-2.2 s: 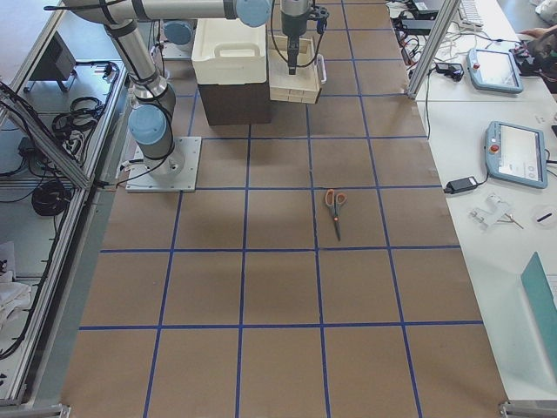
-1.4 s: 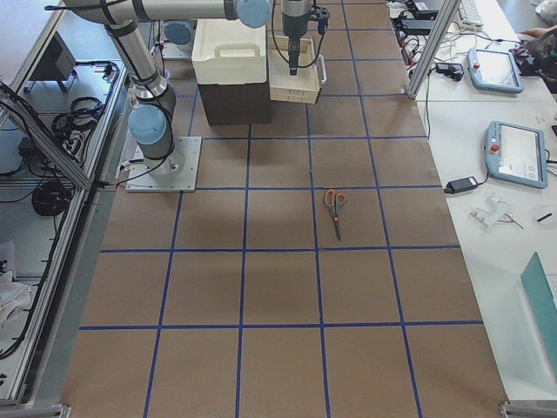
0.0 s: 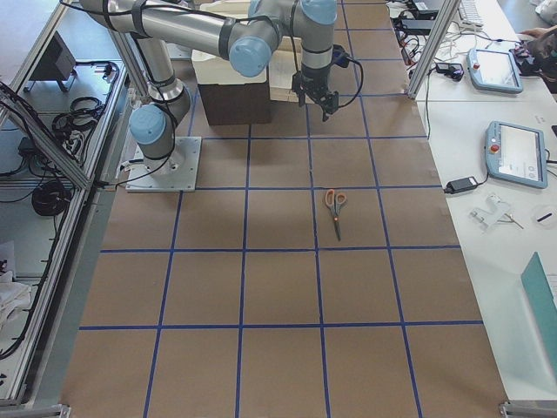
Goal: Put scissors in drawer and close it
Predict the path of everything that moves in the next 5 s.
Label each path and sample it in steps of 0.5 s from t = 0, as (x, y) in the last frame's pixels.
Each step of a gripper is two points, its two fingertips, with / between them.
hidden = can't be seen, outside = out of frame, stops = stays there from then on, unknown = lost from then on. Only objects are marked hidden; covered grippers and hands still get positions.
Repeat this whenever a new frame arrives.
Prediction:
orange-handled scissors: (336, 212) (336, 212) (336, 212) (336, 212) (336, 212) (336, 212) (336, 212) (337, 212) (337, 212) (339, 211) (345, 197)
robot's right gripper: (303, 106)/(325, 120) (305, 133)/(328, 147) (314, 154)/(338, 166) (320, 177)/(346, 185) (326, 199)/(352, 202) (329, 209)/(354, 208) (329, 213)/(353, 210) (327, 215)/(351, 212) (333, 216)/(345, 214) (336, 215)/(344, 213) (342, 208)/(350, 206)

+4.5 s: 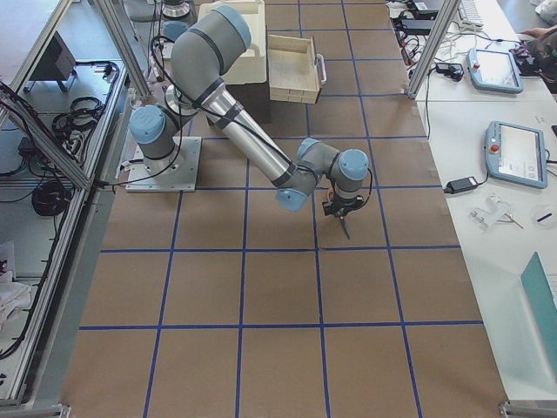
orange-handled scissors: (339, 211) (345, 197) (350, 180) (341, 140) (331, 100) (322, 62) (307, 53) (303, 59) (300, 66) (298, 71) (298, 71)
robot's right gripper: (336, 215)/(344, 213) (343, 207)/(350, 206) (347, 187)/(355, 185) (344, 143)/(351, 140) (334, 102)/(341, 100) (317, 70)/(325, 70) (303, 60)/(310, 59) (295, 62)/(302, 61) (294, 67)/(300, 67) (292, 62)/(309, 60) (299, 51)/(320, 55)

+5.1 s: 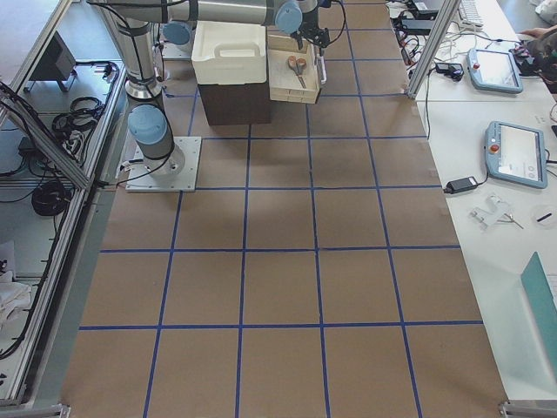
robot's left gripper: outside outside/(321, 10) (325, 18)/(329, 28) (340, 30)/(341, 43) (346, 42)/(349, 55) (342, 54)/(347, 67) (336, 66)/(340, 80) (330, 75)/(333, 89) (324, 78)/(326, 91) (319, 76)/(321, 90) (314, 74)/(316, 88)
robot's right gripper: (301, 50)/(321, 55) (312, 50)/(320, 64) (309, 61)/(309, 78) (305, 61)/(303, 78) (300, 55)/(299, 72) stops

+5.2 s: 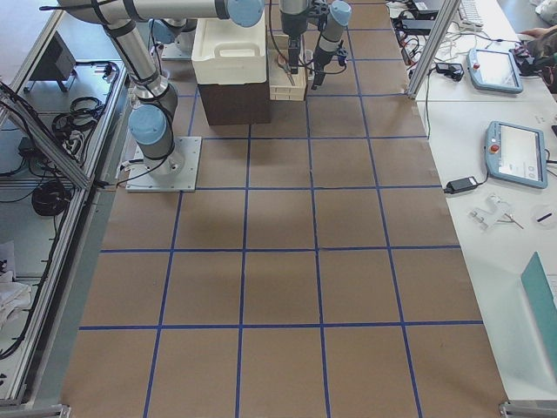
wooden drawer with white handle: (282, 68) (271, 68) (260, 67) (249, 67) stops
robot's left gripper: (311, 73)/(313, 87) (300, 69)/(301, 83) (288, 67)/(289, 82) (281, 68)/(281, 83) (277, 69)/(279, 84) (278, 67)/(280, 82) (293, 58)/(295, 72) (300, 34)/(303, 47) (294, 10)/(291, 22) outside/(298, 3) outside

